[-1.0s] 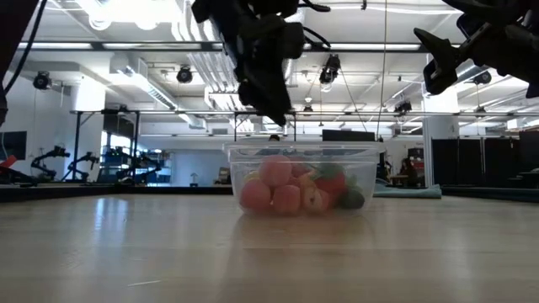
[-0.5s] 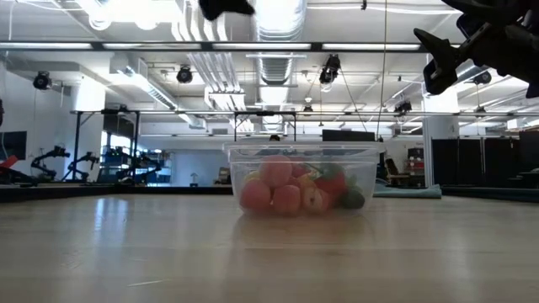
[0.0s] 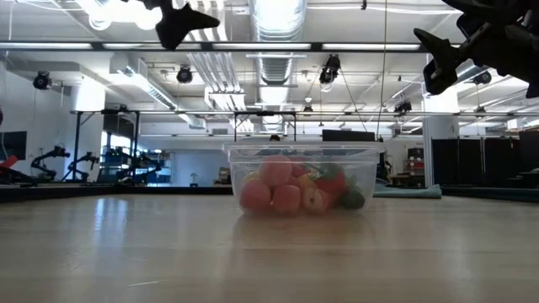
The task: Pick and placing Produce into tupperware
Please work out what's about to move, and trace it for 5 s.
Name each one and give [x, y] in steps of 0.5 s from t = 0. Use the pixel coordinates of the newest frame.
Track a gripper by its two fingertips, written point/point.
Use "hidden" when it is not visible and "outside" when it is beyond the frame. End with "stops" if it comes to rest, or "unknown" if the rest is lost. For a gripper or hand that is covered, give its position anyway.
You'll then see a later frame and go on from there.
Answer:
robot's left gripper: outside [185, 10]/outside [161, 39]/[154, 6] [145, 73]/[138, 43] [140, 90]/[136, 66] [142, 101]/[138, 82] [142, 106]/[138, 89] stops

